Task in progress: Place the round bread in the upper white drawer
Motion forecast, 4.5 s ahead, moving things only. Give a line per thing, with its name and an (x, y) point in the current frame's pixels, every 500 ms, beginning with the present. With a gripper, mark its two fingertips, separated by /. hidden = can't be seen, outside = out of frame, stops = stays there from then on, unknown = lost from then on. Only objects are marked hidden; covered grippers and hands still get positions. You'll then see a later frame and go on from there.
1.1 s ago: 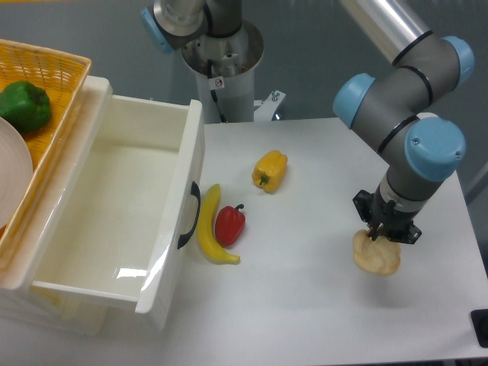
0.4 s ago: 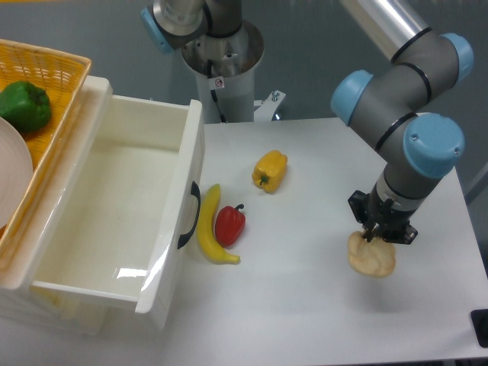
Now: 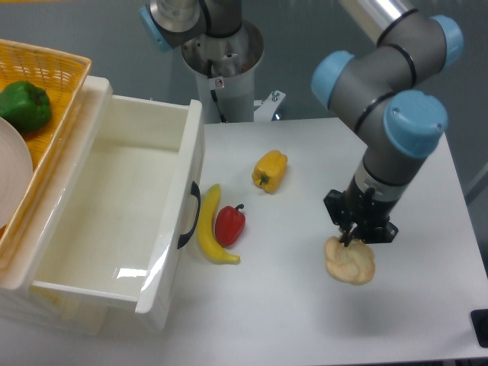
round bread: (349, 261) (302, 250) (218, 228) (163, 217) (127, 221) (104, 241) (102, 226) stops
gripper: (344, 240)/(344, 240) (302, 230)/(302, 230) (220, 200)/(220, 200) (151, 191)/(151, 191) (133, 193)/(125, 185) (142, 197)/(108, 159) (187, 198)/(146, 164) (281, 198)/(234, 173) (355, 219)/(312, 192) (384, 241)/(346, 214)

